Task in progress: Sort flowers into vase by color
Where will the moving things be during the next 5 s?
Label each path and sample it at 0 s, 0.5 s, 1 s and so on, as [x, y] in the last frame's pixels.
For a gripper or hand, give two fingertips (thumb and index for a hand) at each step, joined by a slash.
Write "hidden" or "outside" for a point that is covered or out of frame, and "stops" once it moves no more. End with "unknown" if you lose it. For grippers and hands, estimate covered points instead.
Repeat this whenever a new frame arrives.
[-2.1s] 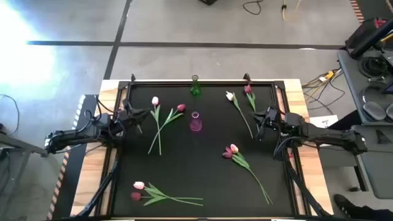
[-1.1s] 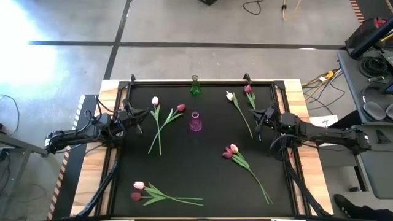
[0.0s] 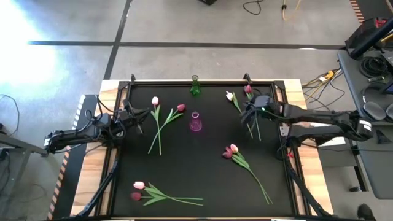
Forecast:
pale pink tulip: [239, 111] [239, 111] [239, 111] [239, 108] [234, 102] [221, 99] [208, 97] [195, 95] [195, 98] [196, 101] [195, 104]
right gripper: [242, 113]/[241, 117] [234, 103]/[227, 110] [239, 100]/[232, 104] [235, 100]/[233, 102] [229, 94]/[227, 96] [220, 94]/[219, 95] [209, 95]/[208, 96] [198, 96]/[198, 98] [198, 98]/[197, 100] [198, 101]/[197, 103] [197, 103]/[196, 105]

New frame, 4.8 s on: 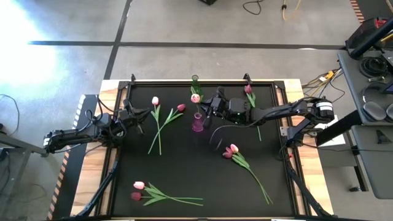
dark pink tulip: [166, 124] [166, 124] [166, 124] [166, 124] [166, 124] [166, 124] [166, 124] [166, 124] [165, 123] [169, 105] [176, 84]
left gripper: [151, 109]/[151, 110] [151, 109]/[151, 110] [152, 109]/[152, 110] [154, 111]/[154, 112] [156, 112]/[156, 114] [161, 114]/[162, 118] [165, 114]/[168, 120] [168, 116]/[171, 122] [169, 118]/[171, 121] [172, 100]/[173, 102] [176, 79]/[177, 81]
right gripper: [199, 103]/[198, 104] [194, 103]/[193, 106] [195, 99]/[193, 107] [211, 97]/[208, 103] [226, 95]/[223, 99] [233, 99]/[231, 102] [235, 101]/[234, 104] stops

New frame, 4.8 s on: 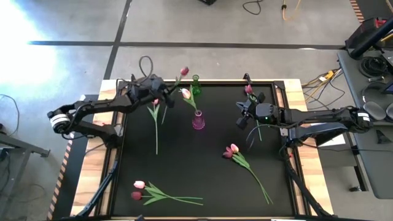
dark pink tulip: [173, 91] [180, 74] [186, 58] [192, 46] [195, 52] [195, 61] [194, 67] [194, 68] [189, 71] [183, 72] [183, 69]
left gripper: [174, 85]/[175, 87] [180, 69]/[181, 71] [186, 53]/[187, 55] [192, 42]/[193, 43] [195, 47]/[196, 49] [195, 56]/[196, 58] [194, 61]/[195, 63] [193, 62]/[196, 65] [189, 64]/[195, 69] [185, 68]/[192, 73] [181, 73]/[186, 79]
hand on the left: outside outside outside [185, 190]/[183, 183] [189, 190]/[186, 183] [187, 195]/[185, 189] [186, 197]/[184, 191] [184, 197]/[182, 190] [181, 199]/[179, 191] [176, 201]/[174, 193] [168, 207]/[166, 199]

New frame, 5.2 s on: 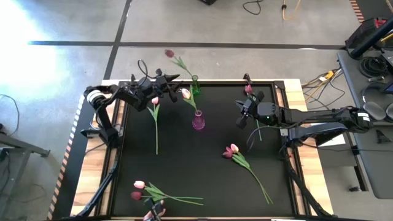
light pink tulip: [250, 171] [250, 171] [250, 171] [250, 171] [250, 171] [250, 171] [250, 171] [244, 161] [230, 135] [209, 103] [198, 96]
left gripper: [180, 75]/[183, 82] [173, 86]/[176, 93] [167, 98]/[169, 104] [170, 105]/[171, 109] [171, 110]/[172, 113] stops
right gripper: [236, 101]/[235, 103] [235, 103]/[235, 105] [235, 104]/[235, 107] [242, 121]/[238, 126] [244, 139]/[238, 144] [241, 150]/[235, 155] [240, 154]/[236, 156] [234, 148]/[232, 149] [223, 125]/[221, 127] [209, 97]/[209, 99] [201, 92]/[200, 94]

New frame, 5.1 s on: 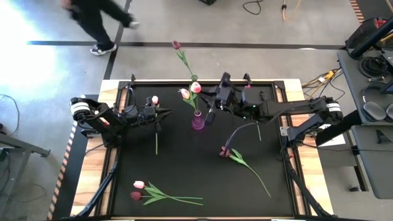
left gripper: [171, 109]/[172, 112] [171, 109]/[172, 112] [171, 109]/[172, 112] [171, 109]/[172, 112] [171, 109]/[172, 112] [171, 109]/[172, 112] [171, 110]/[172, 112] [170, 118]/[170, 121] [168, 130]/[167, 135] [166, 143]/[163, 149] [152, 182]/[149, 190]
right gripper: [199, 91]/[198, 93] [200, 90]/[199, 92] [201, 93]/[200, 94] [201, 95]/[201, 97] [197, 97]/[197, 100] [197, 96]/[197, 105] [209, 96]/[210, 104] [218, 99]/[220, 104] [226, 103]/[227, 106] [233, 106]/[233, 108] [233, 106]/[233, 108]

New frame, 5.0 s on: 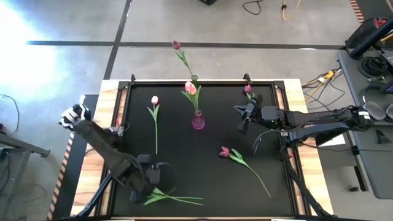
dark red tulip: [163, 198] [163, 198] [163, 197] [163, 197] [159, 195] [176, 174] [188, 157] [199, 140] [211, 123] stops
left gripper: [152, 182]/[149, 190] [152, 193]/[149, 201] [151, 194]/[149, 200] [150, 196]/[150, 198] [146, 196]/[146, 198] [156, 180]/[157, 183] [171, 164]/[172, 167] [186, 148]/[187, 150] [201, 132]/[202, 134] stops
right gripper: [233, 106]/[233, 108] [233, 106]/[233, 108] [233, 106]/[233, 108] [233, 106]/[233, 108] [233, 106]/[233, 108] [233, 106]/[233, 108] [227, 113]/[225, 116] [220, 120]/[217, 124] [213, 127]/[208, 132] [211, 128]/[208, 131] [209, 128]/[207, 130]

